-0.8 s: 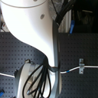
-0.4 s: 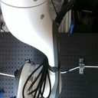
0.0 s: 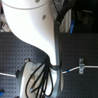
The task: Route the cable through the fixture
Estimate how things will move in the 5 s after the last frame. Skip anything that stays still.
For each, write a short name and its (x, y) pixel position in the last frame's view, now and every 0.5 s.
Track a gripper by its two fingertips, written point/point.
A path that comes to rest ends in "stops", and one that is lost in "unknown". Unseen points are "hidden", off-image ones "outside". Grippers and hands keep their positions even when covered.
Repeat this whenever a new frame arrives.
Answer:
white cable: (49, 73) (49, 70) (49, 67) (49, 65) stops
robot gripper: (38, 79)/(39, 77) (36, 73)/(36, 71) (32, 68)/(33, 66) (28, 64)/(29, 62) (27, 63)/(28, 61) (25, 65)/(26, 63) (26, 66)/(27, 64) (28, 66)/(28, 64) (28, 65)/(29, 63) (28, 64)/(28, 63) (26, 65)/(27, 63)

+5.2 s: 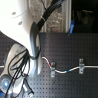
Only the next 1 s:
robot gripper: (26, 65)/(26, 63) (23, 65)/(24, 63) (21, 66)/(21, 64)

